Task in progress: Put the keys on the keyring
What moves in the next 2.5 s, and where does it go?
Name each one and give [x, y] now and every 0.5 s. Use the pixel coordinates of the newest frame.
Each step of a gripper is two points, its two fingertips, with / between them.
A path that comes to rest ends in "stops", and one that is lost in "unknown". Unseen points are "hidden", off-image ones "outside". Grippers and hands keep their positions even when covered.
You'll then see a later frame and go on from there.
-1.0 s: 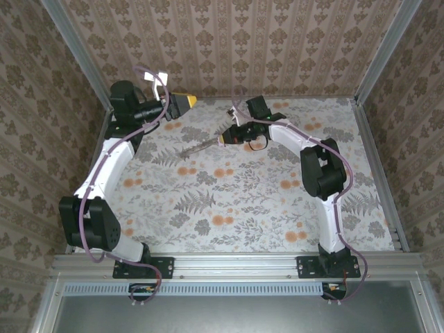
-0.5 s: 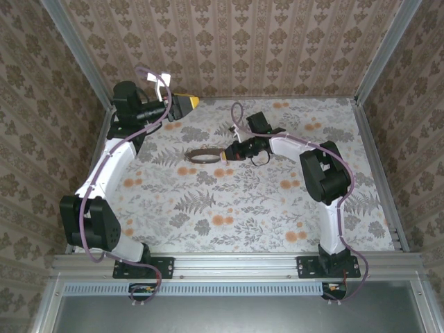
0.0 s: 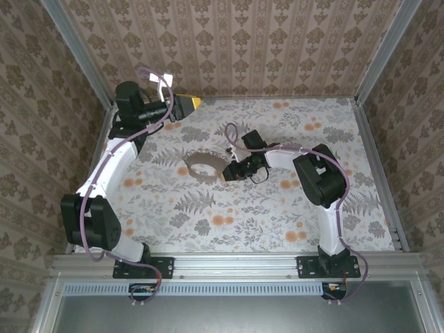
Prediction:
robot's left gripper: [196, 99]/[200, 101] [196, 100]/[200, 102] [174, 104]/[190, 107] [125, 141]/[151, 138] [128, 163]/[153, 160] [132, 159]/[156, 158]
robot's right gripper: [222, 179]/[224, 179] [225, 180]/[230, 179] [256, 139]/[272, 137] [300, 133]/[325, 136] [302, 153]/[326, 155] [296, 154]/[319, 154]

